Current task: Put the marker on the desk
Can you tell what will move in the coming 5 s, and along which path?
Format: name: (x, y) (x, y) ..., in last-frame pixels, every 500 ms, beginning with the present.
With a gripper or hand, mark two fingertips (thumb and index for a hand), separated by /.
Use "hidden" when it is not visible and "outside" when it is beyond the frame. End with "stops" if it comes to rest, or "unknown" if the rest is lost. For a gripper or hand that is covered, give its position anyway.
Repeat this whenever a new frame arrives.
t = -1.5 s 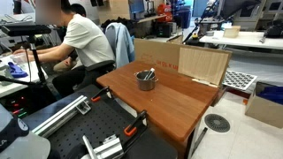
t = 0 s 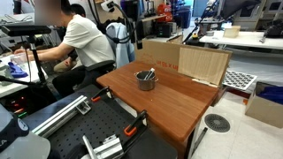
white marker with black cap: (148, 76) (148, 76) (148, 76) (147, 77) (146, 75) (148, 63) (145, 52) (139, 58) (139, 67) (146, 72) (148, 73)
gripper: (140, 48)/(134, 43) (149, 61)/(143, 55) (154, 72)/(147, 66) (155, 73)/(151, 70) (154, 71)/(153, 69) (155, 59)/(154, 58) (153, 45)/(152, 43) (147, 56)/(146, 54) (146, 64)/(146, 62) (153, 70)/(152, 69) (155, 74)/(154, 71)

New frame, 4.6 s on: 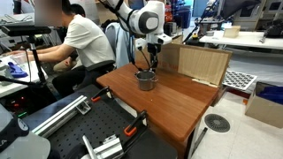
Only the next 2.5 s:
human hand on the right: (17, 54)/(11, 54) (17, 53)/(11, 53) (17, 53)/(12, 53) (18, 53)/(13, 53) (19, 52)/(14, 52) (23, 49)/(19, 49)
gripper: (154, 72)/(153, 70) (156, 74)/(154, 71) (157, 72)/(155, 67) (155, 64)/(152, 59) (147, 49)/(143, 44) (147, 50)/(143, 45)

